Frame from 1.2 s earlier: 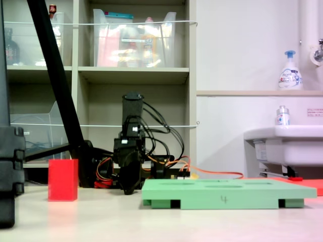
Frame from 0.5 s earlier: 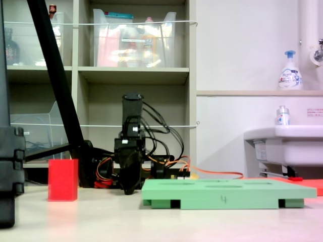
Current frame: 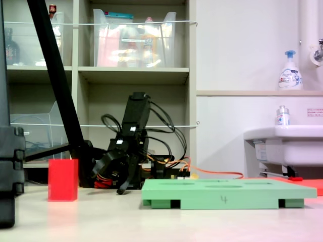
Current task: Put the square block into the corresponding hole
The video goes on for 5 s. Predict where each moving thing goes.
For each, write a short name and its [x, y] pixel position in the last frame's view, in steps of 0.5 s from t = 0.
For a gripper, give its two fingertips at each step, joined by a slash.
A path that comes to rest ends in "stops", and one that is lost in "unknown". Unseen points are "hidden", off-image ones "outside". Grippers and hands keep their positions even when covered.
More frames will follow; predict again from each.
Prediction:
red block: [63, 180] [63, 180] [63, 180] [63, 180] [62, 180] [67, 171] [81, 147] [114, 129] [207, 139] [237, 160] [249, 163]
black gripper: [92, 176]/[120, 193] [66, 145]/[104, 163] [36, 137]/[89, 155] [15, 160]/[81, 175] [22, 174]/[79, 184] [42, 169]/[84, 175] [64, 144]/[99, 150] [102, 127]/[132, 131] [192, 143]/[223, 138] [222, 163]/[252, 159] [233, 168]/[263, 162]

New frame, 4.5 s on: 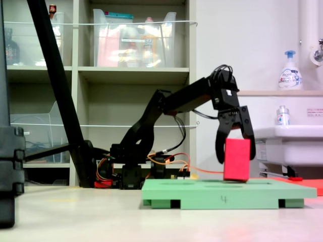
red block: [237, 160] [249, 163] [258, 165] [256, 163] [253, 160] [255, 162] [258, 168] [259, 179] stops
black gripper: [222, 163]/[252, 159] [233, 168]/[263, 162] [242, 172]/[273, 164] [240, 169]/[270, 162] [237, 164]/[267, 157] [239, 167]/[269, 160] [242, 175]/[273, 168] [236, 182]/[279, 177] [205, 140]/[257, 148] [161, 60]/[171, 69] [97, 107]/[118, 132]

